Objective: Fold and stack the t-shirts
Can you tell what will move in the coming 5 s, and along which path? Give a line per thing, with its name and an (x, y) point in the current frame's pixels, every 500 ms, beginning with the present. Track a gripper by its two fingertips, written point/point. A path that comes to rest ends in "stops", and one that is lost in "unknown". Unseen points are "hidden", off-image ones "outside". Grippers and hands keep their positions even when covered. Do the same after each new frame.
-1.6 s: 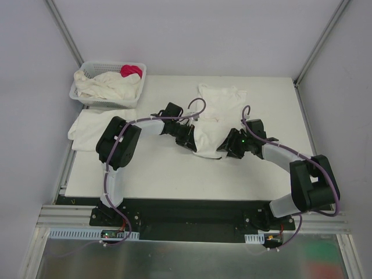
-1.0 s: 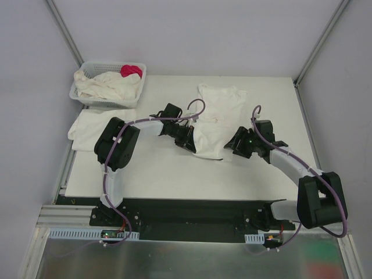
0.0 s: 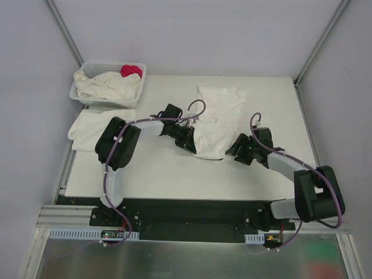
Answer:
white t-shirt with black print: (217, 121) (217, 121) (217, 120) (218, 119) (218, 115) (219, 110) (219, 107) (219, 107) (219, 108) (219, 117) (219, 129)
robot's left gripper: (196, 152)/(197, 152) (196, 153)/(197, 153) (196, 153)/(196, 153) (193, 137)/(194, 137) (194, 128)/(195, 128) (196, 109)/(197, 109) (202, 97)/(204, 97) (204, 94)/(206, 95) (198, 106)/(200, 106) (198, 133)/(199, 133) (201, 155)/(202, 155)
robot's right gripper: (226, 153)/(235, 158) (227, 155)/(229, 157) (228, 156)/(228, 156) (229, 152)/(229, 152) (230, 145)/(230, 145) (231, 124)/(231, 124) (232, 113)/(232, 113) (235, 113)/(235, 113) (233, 120)/(233, 120) (229, 146)/(230, 147) (235, 145)/(239, 148)

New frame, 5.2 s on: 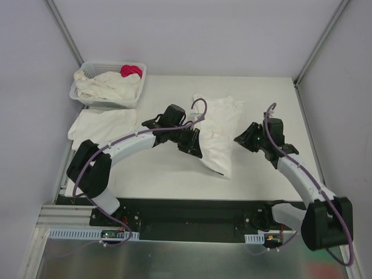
white t-shirt with black print: (219, 133) (215, 137) (210, 141) (210, 141) (210, 141) (208, 139) (205, 136) (203, 134) stops
robot's left gripper: (201, 156)/(203, 156) (201, 167)/(205, 169) (202, 170)/(205, 172) (214, 125)/(217, 127) (210, 124)/(213, 124) (210, 118)/(213, 118) (203, 117)/(205, 116) (190, 109)/(193, 108) (178, 104)/(180, 103) (180, 92)/(182, 91) (189, 104)/(191, 103)
robot's right gripper: (235, 140)/(238, 142) (227, 133)/(230, 136) (219, 107)/(221, 109) (223, 114)/(225, 116) (238, 103)/(240, 105) (242, 102)/(244, 104) (244, 102)/(246, 104) (248, 105)/(250, 108) (244, 119)/(248, 123) (219, 125)/(223, 130) (215, 123)/(219, 128)

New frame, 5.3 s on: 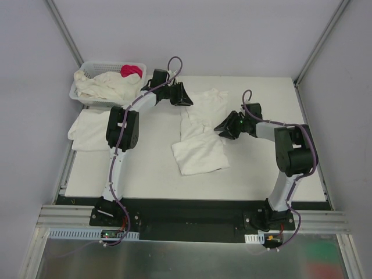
robot's left gripper: (191, 104)/(193, 103) (191, 104)/(194, 103) (193, 106)/(195, 106) (195, 103)/(197, 102) (195, 104)/(197, 104) (194, 109)/(196, 108) (194, 109)/(196, 108) (188, 107)/(191, 106) (180, 132)/(184, 131) (183, 152)/(186, 150) (182, 153)/(185, 152)
robot's right gripper: (215, 129)/(219, 134) (217, 135)/(221, 139) (219, 136)/(224, 140) (214, 136)/(219, 141) (212, 135)/(214, 137) (214, 136)/(214, 136) (221, 134)/(221, 134) (221, 132)/(223, 134) stops

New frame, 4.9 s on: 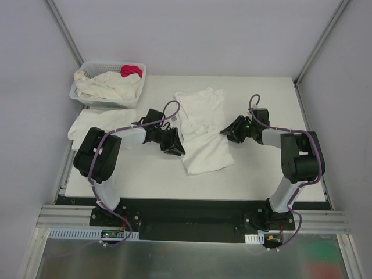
robot's left gripper: (182, 154)/(185, 152) (178, 153)/(182, 152) (178, 149)/(182, 148) (185, 147)/(189, 147) (186, 148)/(188, 147) (187, 144)/(188, 144) (186, 140)/(187, 140) (188, 142)/(189, 142) (190, 133)/(191, 133) stops
robot's right gripper: (221, 132)/(224, 136) (221, 133)/(224, 137) (221, 133)/(224, 137) (221, 132)/(224, 136) (220, 133)/(221, 134) (219, 134)/(219, 135) (219, 138)/(219, 138) (218, 137)/(218, 137) (218, 137)/(218, 137) (218, 130)/(218, 130) (219, 125)/(219, 125)

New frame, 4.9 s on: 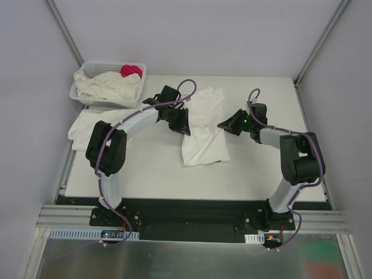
robot's left gripper: (189, 134)/(190, 134) (187, 131)/(189, 131) (188, 133)/(190, 133) (189, 135)/(190, 135) (186, 136)/(189, 137) (188, 136)/(192, 136) (186, 134)/(190, 135) (164, 107)/(172, 109) (170, 157)/(177, 156) (181, 157)/(186, 156) (181, 158)/(186, 157)
robot's right gripper: (219, 125)/(219, 125) (221, 124)/(221, 124) (221, 124)/(223, 127) (227, 127)/(230, 131) (229, 140)/(232, 144) (217, 140)/(219, 142) (212, 137)/(213, 138) (215, 136)/(215, 137) (216, 134)/(218, 138) (228, 137)/(232, 141) (230, 149)/(235, 153)

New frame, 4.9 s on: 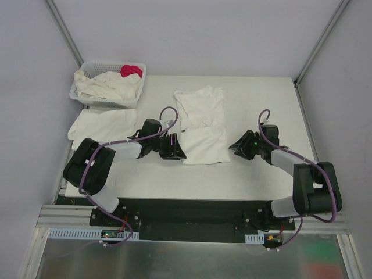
white t-shirt with black print: (202, 126) (202, 126) (202, 126) (202, 126) (202, 126) (202, 126) (203, 128) (204, 130) (205, 125) (206, 116) (205, 111)
robot's left gripper: (181, 158)/(186, 157) (182, 159)/(187, 158) (181, 161)/(187, 160) (185, 158)/(191, 156) (187, 157)/(193, 155) (191, 157)/(195, 155) (193, 158)/(194, 157) (189, 164)/(190, 164) (194, 148)/(195, 148) (197, 128)/(198, 127) (192, 112)/(193, 112)
robot's right gripper: (230, 147)/(235, 152) (230, 152)/(235, 157) (229, 151)/(234, 156) (224, 151)/(229, 156) (220, 151)/(225, 155) (220, 152)/(221, 154) (220, 154)/(221, 154) (221, 161)/(222, 162) (222, 150)/(222, 150) (223, 125)/(223, 126) (224, 106)/(225, 106)

